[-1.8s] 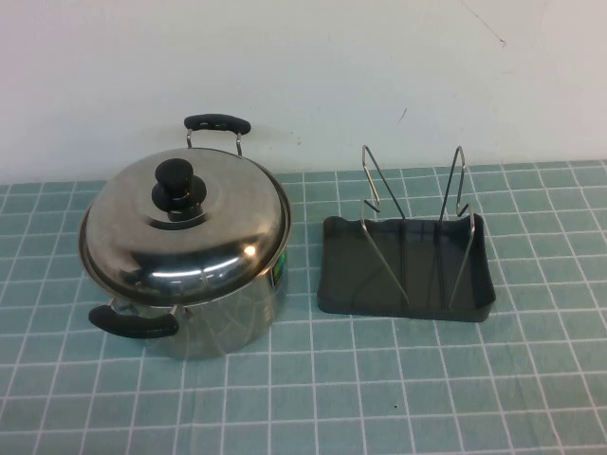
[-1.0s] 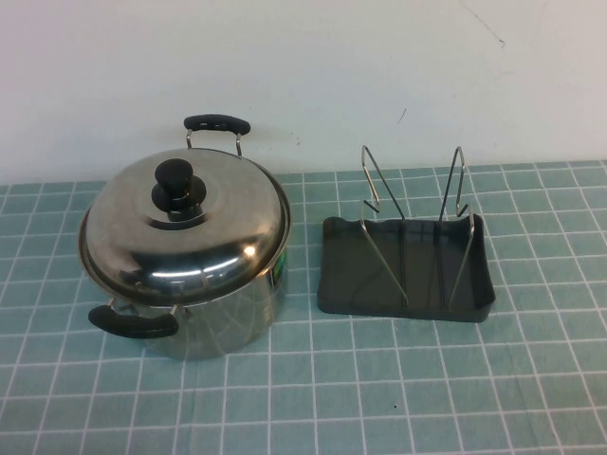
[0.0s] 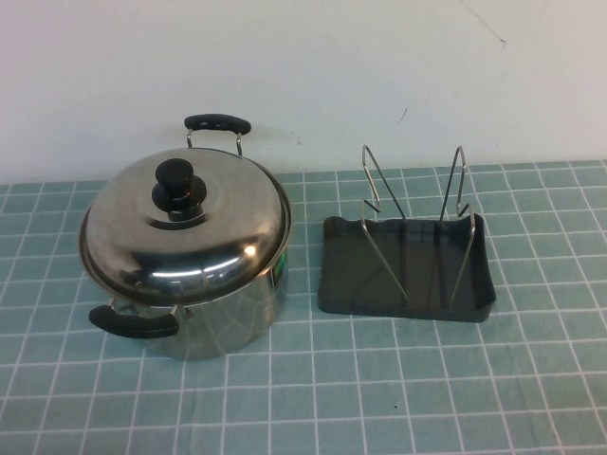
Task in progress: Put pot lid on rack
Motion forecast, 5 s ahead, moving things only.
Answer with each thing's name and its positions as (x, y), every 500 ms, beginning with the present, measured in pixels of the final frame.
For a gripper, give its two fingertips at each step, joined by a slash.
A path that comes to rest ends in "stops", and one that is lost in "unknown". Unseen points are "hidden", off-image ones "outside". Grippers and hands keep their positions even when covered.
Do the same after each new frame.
steel pot lid with black knob: (185, 225) (185, 225) (185, 225) (185, 225) (185, 225) (185, 225) (185, 225) (186, 222) (186, 222) (187, 218) (201, 156)
robot's left gripper: outside outside outside outside outside (41, 148)/(41, 148) (143, 160)/(200, 183) (158, 170)/(187, 178) (145, 168)/(194, 181) (163, 165)/(191, 173) (161, 103)/(191, 113)

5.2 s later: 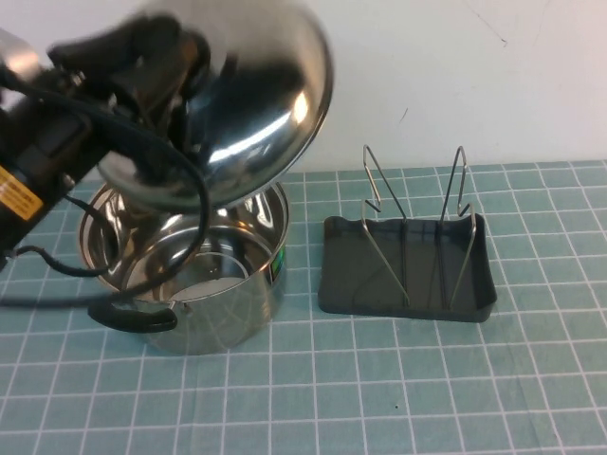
steel pot lid with black knob: (214, 99) (427, 76) (522, 133) (560, 133) (588, 123) hidden hidden (455, 59) (395, 92) (388, 152) (391, 167)
robot's left gripper: (150, 5)/(182, 19) outside outside outside/(589, 30) outside/(601, 74) outside (300, 141)/(300, 141) (285, 180)/(285, 180) (269, 234)/(269, 234) (210, 143)/(210, 143) (198, 131)/(198, 131)
robot's right gripper: outside outside outside outside outside outside outside outside (365, 44)/(367, 44) (352, 110)/(354, 110) (356, 117)/(362, 117)

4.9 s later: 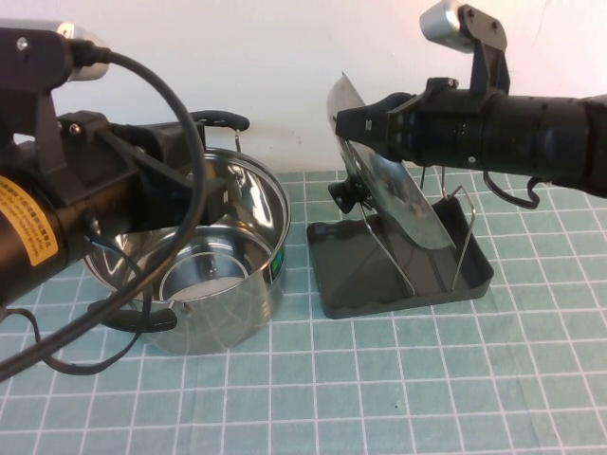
steel pot lid with black knob: (388, 164) (401, 181) (406, 181) (410, 184) stops
robot's left gripper: (198, 131)/(198, 131) (198, 131)/(198, 131) (190, 133)/(190, 134) (138, 152)/(139, 152) outside outside (50, 341)/(50, 341) (49, 341)/(49, 341) (44, 371)/(44, 371) (9, 453)/(9, 453) outside
robot's right gripper: (352, 120)/(354, 120) (376, 114)/(403, 115) (391, 130)/(415, 126) (426, 51)/(449, 38) (554, 145)/(554, 144) outside outside outside stops

